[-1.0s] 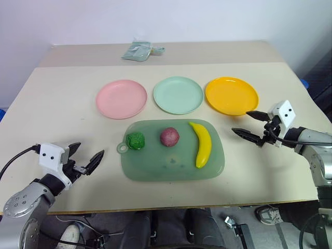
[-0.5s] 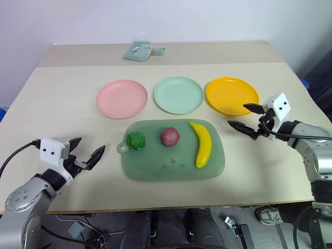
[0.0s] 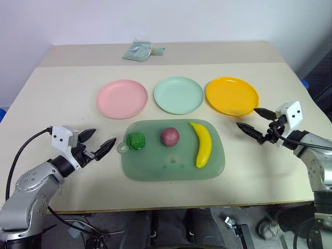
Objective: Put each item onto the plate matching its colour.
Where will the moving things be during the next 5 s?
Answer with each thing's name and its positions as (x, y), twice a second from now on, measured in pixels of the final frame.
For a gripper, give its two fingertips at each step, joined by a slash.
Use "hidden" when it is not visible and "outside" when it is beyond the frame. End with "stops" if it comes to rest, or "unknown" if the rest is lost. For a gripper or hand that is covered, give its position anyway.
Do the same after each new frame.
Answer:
green toy cabbage: (136, 141) (136, 141) (140, 138) (144, 135) (153, 103) (180, 92) (186, 105) (182, 105) (185, 103) stops
round reddish-purple fruit: (170, 137) (170, 137) (171, 137) (173, 136) (174, 136) (176, 136) (176, 136) (176, 136) (176, 136) (136, 95) (125, 95)
left gripper: (96, 129)/(116, 138) (116, 132)/(133, 146) (127, 133)/(138, 144) (136, 133)/(143, 142) (145, 103)/(153, 110) (174, 91)/(180, 97) (156, 89)/(174, 95) (168, 115)/(179, 135) (172, 126)/(182, 144) (130, 91)/(142, 97) (118, 87)/(135, 92)
right gripper: (253, 109)/(236, 122) (237, 117)/(224, 134) (215, 125)/(204, 146) (197, 131)/(187, 155) (195, 130)/(185, 154) (191, 125)/(179, 147) (208, 110)/(192, 130) (218, 114)/(203, 135) (220, 122)/(206, 143) (214, 120)/(201, 141) (212, 118)/(198, 139)

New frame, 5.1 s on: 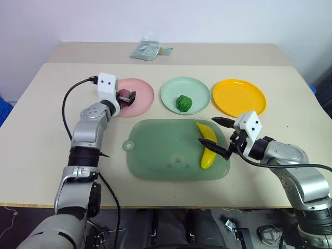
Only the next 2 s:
yellow banana: (209, 145) (208, 145) (216, 146) (224, 123) (235, 102)
left gripper: (117, 88)/(135, 92) (143, 123)/(156, 144) (155, 131)/(167, 154) (151, 129)/(164, 150) (148, 125)/(161, 146)
right gripper: (211, 118)/(198, 139) (222, 125)/(205, 136) (216, 133)/(204, 140) (220, 107)/(208, 114) (228, 81)/(215, 87)

